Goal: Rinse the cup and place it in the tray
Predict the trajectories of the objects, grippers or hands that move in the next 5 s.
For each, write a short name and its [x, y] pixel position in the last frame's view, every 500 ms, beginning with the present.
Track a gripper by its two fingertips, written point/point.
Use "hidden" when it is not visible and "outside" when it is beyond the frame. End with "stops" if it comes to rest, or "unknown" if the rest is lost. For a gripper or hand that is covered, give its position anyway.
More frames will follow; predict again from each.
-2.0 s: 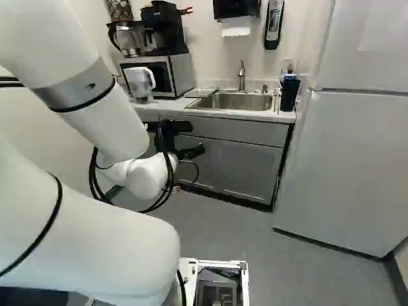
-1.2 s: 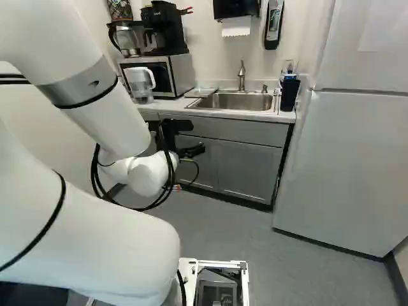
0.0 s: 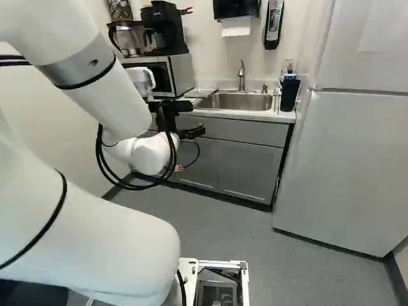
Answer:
black gripper with orange fingertips: [168, 128]/[203, 128] [168, 122]/[203, 121] [167, 115]/[203, 114] [167, 109]/[203, 109] [167, 103]/[203, 102] [167, 96]/[202, 96] [166, 90]/[202, 89] [166, 84]/[202, 83] [165, 77]/[201, 77] [165, 71]/[201, 71] [165, 65]/[201, 65]

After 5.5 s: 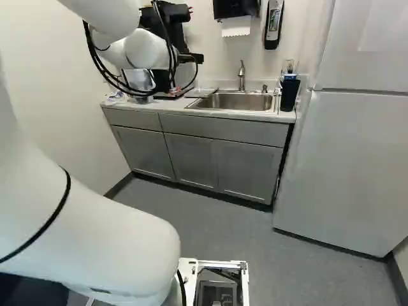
metal faucet handle: [242, 66] [242, 66] [242, 66] [240, 67] [232, 68] [222, 69] [210, 70] [198, 70] [184, 71] [171, 73] [170, 73]

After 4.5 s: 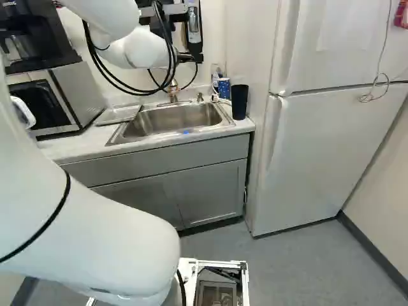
black gripper with orange fingertips: [164, 59]/[201, 59] [164, 59]/[201, 59] [164, 59]/[201, 59] [165, 59]/[200, 59] [165, 59]/[198, 59] [165, 60]/[196, 61] [164, 63]/[194, 64] [163, 65]/[192, 66] [163, 67]/[190, 69] stops

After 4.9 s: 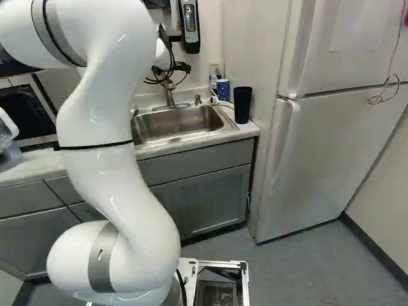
black gripper with orange fingertips: [163, 68]/[189, 69] [164, 67]/[190, 68] [164, 65]/[191, 66] [163, 64]/[190, 65] [163, 63]/[189, 64] [161, 62]/[188, 64] [157, 64]/[186, 66] [154, 69]/[184, 71] [151, 76]/[182, 79] [147, 87]/[181, 89] [146, 94]/[180, 95]

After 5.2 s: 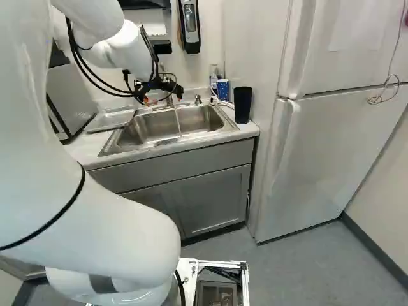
black gripper with orange fingertips: [145, 96]/[180, 98] [146, 95]/[181, 97] [146, 95]/[181, 97] [147, 94]/[182, 96] [150, 91]/[184, 94] [156, 85]/[189, 89] [163, 78]/[196, 84] [168, 74]/[200, 81] [173, 73]/[203, 83] [179, 74]/[207, 86] [186, 78]/[212, 90]

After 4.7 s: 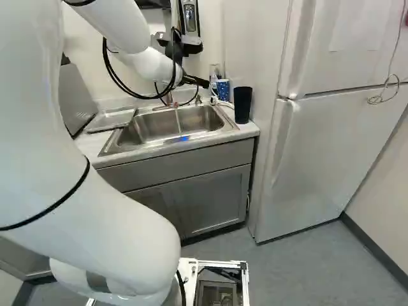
black gripper with orange fingertips: [182, 75]/[208, 87] [189, 80]/[214, 91] [191, 83]/[217, 94] [194, 87]/[220, 97] [198, 90]/[224, 99] [202, 93]/[227, 101] [206, 95]/[229, 103] [210, 96]/[233, 105] [214, 94]/[235, 103] [217, 93]/[238, 101] [220, 94]/[240, 99]

